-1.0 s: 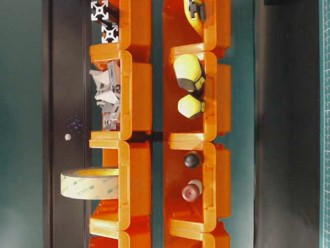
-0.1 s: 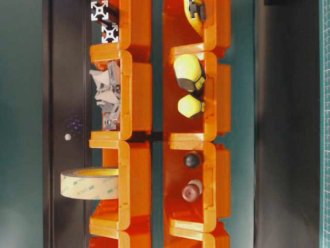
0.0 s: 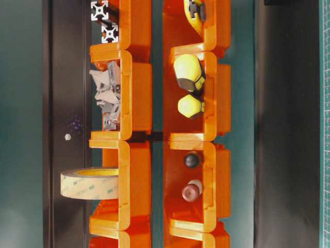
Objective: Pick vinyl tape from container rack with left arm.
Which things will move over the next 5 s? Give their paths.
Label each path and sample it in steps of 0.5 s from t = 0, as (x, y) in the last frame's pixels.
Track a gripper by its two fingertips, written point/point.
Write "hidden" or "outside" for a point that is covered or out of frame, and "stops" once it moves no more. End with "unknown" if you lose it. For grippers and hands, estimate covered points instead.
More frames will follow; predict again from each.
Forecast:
red vinyl tape roll: (107, 245) (107, 245) (107, 245) (95, 245) (66, 245) hidden (2, 187) (162, 170) (288, 162) (292, 164) hidden
black robot gripper: outside outside outside outside outside outside outside outside (312, 181)/(282, 166) (319, 185)/(286, 165) (326, 195)/(286, 158)

